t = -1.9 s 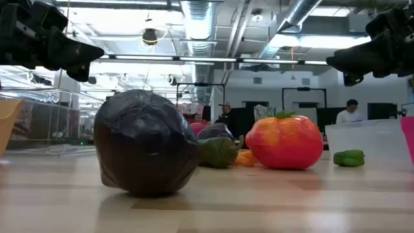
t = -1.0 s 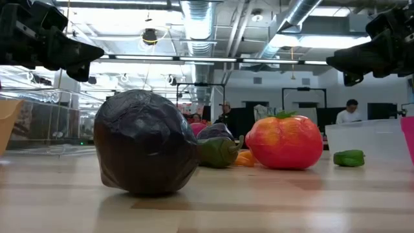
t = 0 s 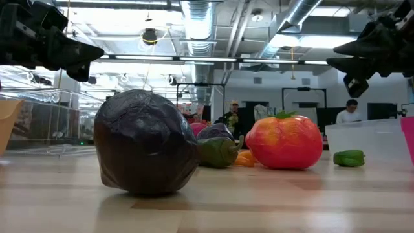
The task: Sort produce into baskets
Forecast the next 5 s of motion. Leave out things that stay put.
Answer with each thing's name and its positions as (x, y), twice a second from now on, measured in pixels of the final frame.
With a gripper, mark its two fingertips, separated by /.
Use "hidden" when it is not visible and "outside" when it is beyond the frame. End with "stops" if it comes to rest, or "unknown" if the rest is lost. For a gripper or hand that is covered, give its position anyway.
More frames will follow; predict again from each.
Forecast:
robot's right gripper: (331, 54)/(325, 65) (331, 53)/(324, 66) (334, 47)/(321, 72) (329, 27)/(318, 50) (323, 21)/(315, 46) (293, 36)/(303, 48) (266, 50)/(279, 57) (253, 68)/(267, 73) (247, 91)/(261, 96) (246, 114)/(259, 115) (252, 127)/(262, 124)

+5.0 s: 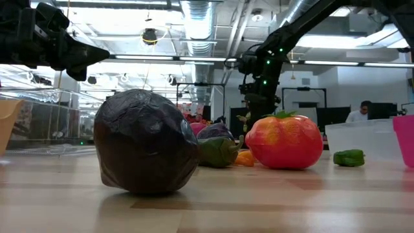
red tomato: (263, 142) (263, 142) (263, 142) (261, 141) (278, 118) (299, 90) (336, 86) (366, 101) (376, 114) (376, 144) (376, 144)
robot's right gripper: (252, 127)/(262, 124) (255, 135)/(264, 132) (257, 134)/(264, 133) (256, 134)/(263, 133) (262, 115)/(268, 115) (290, 74)/(298, 79) (336, 75)/(342, 73) (374, 97)/(378, 90) (375, 98)/(379, 92) (375, 99)/(379, 91) (359, 85)/(365, 82)

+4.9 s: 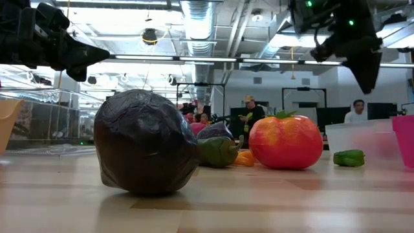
small dark red fruit: hidden hidden hidden hidden hidden hidden hidden (301, 86) (332, 95) (348, 103) (352, 115)
robot's right gripper: (370, 92)/(374, 86) (286, 58)/(301, 74) (263, 79)/(272, 92) (269, 116)/(265, 117) (274, 126)/(262, 122) (287, 152)/(273, 145) (286, 127)/(278, 123) (307, 92)/(307, 91) (340, 103)/(341, 100) (360, 113)/(357, 108) (360, 113)/(357, 107)

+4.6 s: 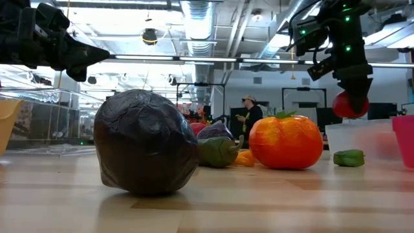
small dark red fruit: (351, 104) (352, 118) (353, 132) (354, 144) stops
orange-red tomato with green stem: (286, 142) (286, 142) (286, 142) (286, 142) (286, 142) (286, 142) (288, 142) (292, 133) (313, 93) (350, 80) (368, 94)
robot's right gripper: (360, 113)/(357, 108) (360, 113)/(357, 107) (309, 81)/(318, 84) (267, 43)/(278, 65) (263, 45)/(269, 74) (278, 92)/(278, 111) (284, 129)/(278, 137) (291, 138)/(283, 146) (314, 81)/(307, 94) (358, 84)/(360, 81) (379, 105)/(382, 94)

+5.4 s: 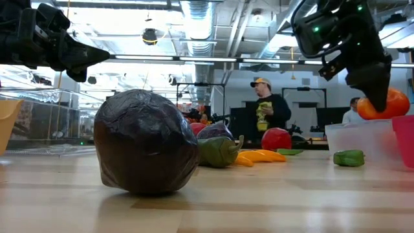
orange-red tomato with green stem: (383, 105) (386, 105) (387, 108) (387, 110) (387, 113) (387, 117) stops
purple eggplant: (215, 140) (215, 140) (215, 140) (215, 140) (215, 140) (215, 140) (215, 140) (215, 140) (215, 140) (214, 139) (201, 114)
robot's left gripper: (108, 56)/(108, 56) (108, 56)/(108, 56) (108, 56)/(108, 56) (108, 56)/(108, 56) (108, 56)/(108, 56) (108, 56)/(108, 56) (109, 56)/(109, 55) (112, 52)/(108, 45) stops
robot's right gripper: (384, 110)/(386, 97) (388, 110)/(391, 98) (392, 111)/(390, 101) (393, 111)/(389, 101) (394, 105)/(392, 97) (314, 80)/(326, 84) (246, 54)/(261, 71) (205, 81)/(217, 95) (204, 135)/(217, 136) (209, 154)/(218, 152) (198, 132)/(207, 132)

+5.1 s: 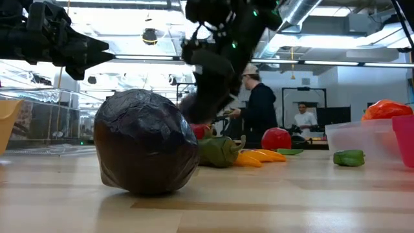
purple eggplant: (198, 108) (228, 65) (310, 46) (353, 36) hidden hidden hidden hidden hidden hidden hidden
robot's left gripper: (112, 55)/(108, 47) (112, 55)/(108, 47) (112, 55)/(109, 45) (113, 53)/(109, 42) (116, 44)/(113, 33) (137, 34)/(137, 25) (157, 58)/(160, 53) (176, 83)/(177, 81) (178, 118)/(177, 120) (175, 134)/(174, 138) (174, 138)/(174, 141)
robot's right gripper: (192, 122)/(202, 123) (237, 77)/(237, 83) (311, 42)/(307, 50) outside outside outside stops

